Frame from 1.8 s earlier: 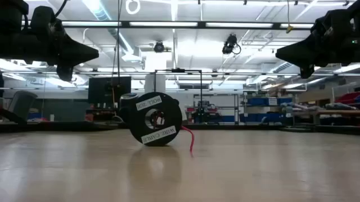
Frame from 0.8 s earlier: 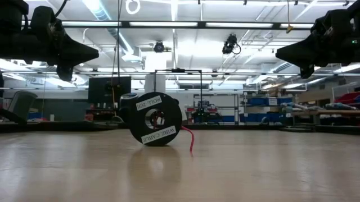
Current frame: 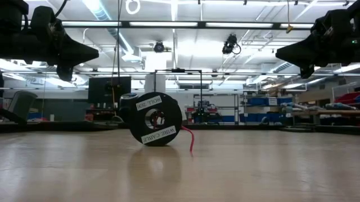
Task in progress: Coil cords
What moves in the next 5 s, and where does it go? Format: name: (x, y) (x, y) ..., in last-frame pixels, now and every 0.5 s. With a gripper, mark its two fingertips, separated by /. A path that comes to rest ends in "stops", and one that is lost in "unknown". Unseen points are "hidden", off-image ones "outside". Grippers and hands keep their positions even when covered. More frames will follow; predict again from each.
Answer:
robot's left gripper: (98, 56)/(97, 53) (98, 56)/(97, 53) (98, 56)/(97, 54) (98, 56)/(97, 53) (98, 54)/(98, 52) (98, 54)/(98, 51) (98, 51)/(98, 49) (116, 52)/(116, 50) (147, 52)/(147, 51) (169, 46)/(170, 45) (157, 70)/(158, 68)
robot's right gripper: (278, 53)/(277, 56) (278, 53)/(277, 56) (278, 53)/(277, 56) (278, 53)/(277, 56) (278, 53)/(277, 56) (277, 54)/(276, 56) (279, 33)/(278, 37) (272, 52)/(271, 55) (256, 60)/(254, 63) (245, 75)/(242, 78) (229, 87)/(226, 89)

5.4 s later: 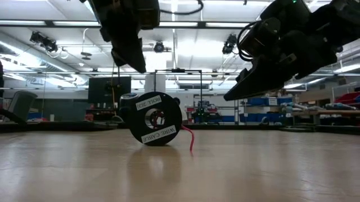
black cable spool with white labels: (155, 119) (155, 119) (155, 119) (155, 119) (155, 119) (155, 119) (158, 119) (169, 119) (175, 119) (171, 119) (176, 119)
red wire: (191, 135) (191, 135) (191, 135) (191, 135) (191, 135) (191, 135) (194, 125) (205, 119) (211, 117) (208, 116) (215, 124)
robot's left gripper: (144, 71)/(143, 65) (147, 74)/(146, 67) (140, 101)/(138, 97) (143, 104)/(141, 100) (146, 102)/(142, 100) (147, 102)/(143, 101) (149, 105)/(144, 103) (150, 119)/(148, 119) (153, 117)/(153, 117) (147, 117)/(147, 117) (148, 113)/(148, 113)
robot's right gripper: (229, 96)/(225, 98) (231, 97)/(226, 99) (228, 94)/(223, 96) (230, 97)/(225, 98) (229, 96)/(225, 98) (229, 94)/(225, 96) (229, 94)/(225, 96) (229, 94)/(225, 96) (233, 100)/(229, 102) (238, 86)/(232, 90) (218, 100)/(212, 104)

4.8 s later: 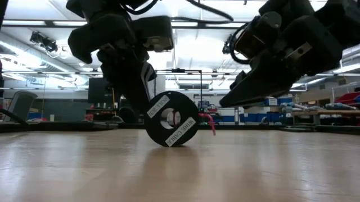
black cable spool with white labels: (172, 119) (182, 119) (185, 119) (185, 119) (189, 119) (197, 119) (201, 119) (202, 119) (202, 119) (197, 115) (178, 95)
red wire: (210, 119) (223, 131) (226, 135) (226, 134) (231, 133) (240, 130) (246, 129) (247, 132) (247, 133) (238, 127) (209, 104)
robot's left gripper: (148, 115)/(148, 115) (146, 113)/(145, 113) (153, 111)/(151, 110) (166, 104)/(165, 103) (173, 99)/(173, 98) (173, 107)/(172, 107) (176, 117)/(175, 116) (182, 112)/(182, 112) (183, 111)/(183, 111) (178, 114)/(178, 114) (163, 80)/(163, 80)
robot's right gripper: (225, 101)/(220, 105) (217, 106)/(211, 110) (215, 109)/(210, 113) (210, 108)/(206, 111) (208, 107)/(204, 110) (208, 107)/(204, 110) (208, 108)/(204, 111) (208, 108)/(204, 111) (208, 108)/(204, 111) (207, 95)/(204, 98) (217, 104)/(217, 104)

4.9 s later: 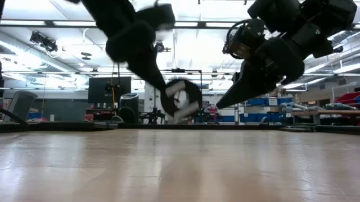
black cable spool with white labels: (182, 100) (164, 74) (145, 50) (150, 26) (151, 24) (152, 22) (153, 21) (152, 23) (153, 28) (156, 26) (157, 28)
red wire: (213, 111) (191, 78) (172, 50) (175, 26) (175, 24) (175, 21) (175, 18) (175, 20) (176, 26) (179, 27) (175, 18)
robot's left gripper: (166, 88)/(166, 88) (146, 73)/(146, 73) (132, 50)/(132, 50) (139, 24)/(139, 24) (139, 24)/(139, 24) (140, 23)/(140, 23) (141, 21)/(141, 21) (140, 25)/(140, 25) (139, 29)/(139, 29) (143, 19)/(143, 19) (146, 24)/(146, 24)
robot's right gripper: (219, 105)/(218, 106) (213, 103)/(213, 103) (188, 71)/(190, 73) (182, 46)/(185, 48) (186, 38)/(189, 39) (178, 31)/(182, 32) (174, 28)/(178, 30) (176, 28)/(177, 28) (183, 34)/(183, 34) (184, 40)/(184, 40) (178, 25)/(178, 25)

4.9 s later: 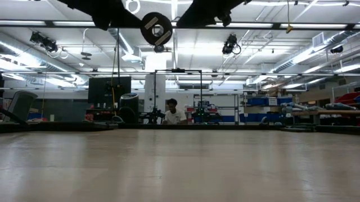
black cable spool with white labels: (156, 29) (159, 25) (158, 24) (158, 22) (159, 17) (160, 9) (161, 7) (161, 17) (160, 26) (154, 44) (154, 44)
red wire: (176, 20) (171, 11) (167, 8) (163, 4) (160, 2) hidden (156, 12) (168, 30) (179, 47) (181, 35) (164, 21)
robot's left gripper: (145, 25)/(145, 25) (146, 24)/(146, 24) (146, 24)/(146, 24) (147, 22)/(147, 22) (147, 19)/(147, 19) (150, 10)/(150, 10) outside outside (149, 26)/(149, 26) (143, 43)/(143, 43) (143, 40)/(143, 40)
robot's right gripper: (178, 26)/(178, 26) (172, 16)/(172, 17) (170, 11)/(170, 11) outside outside outside (141, 4)/(141, 4) (158, 42)/(158, 42) (195, 43)/(195, 43) (206, 23)/(206, 23) (172, 1)/(172, 1)

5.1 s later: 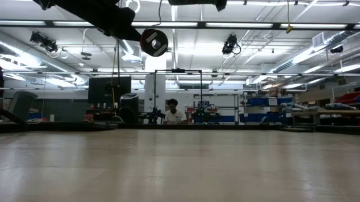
black cable spool with white labels: (154, 43) (158, 42) (157, 48) (151, 57) (148, 58) (149, 49) (150, 42) (163, 15) (170, 4) hidden hidden
red wire: (159, 18) (180, 47) (198, 63) (198, 43) (191, 25) (172, 21) (152, 14) (164, 27) (156, 41) (142, 50) (151, 63)
robot's left gripper: (144, 39)/(144, 39) (151, 35)/(151, 35) (147, 44)/(147, 44) (139, 54)/(139, 54) (138, 54)/(138, 54) (139, 43)/(139, 43) (138, 40)/(138, 40) (153, 13)/(153, 13) outside outside outside
robot's right gripper: (170, 4)/(170, 4) (210, 61)/(210, 61) (244, 68)/(245, 68) (242, 39)/(242, 39) (248, 3)/(248, 3) outside outside outside (224, 51)/(225, 53) outside/(204, 2) outside

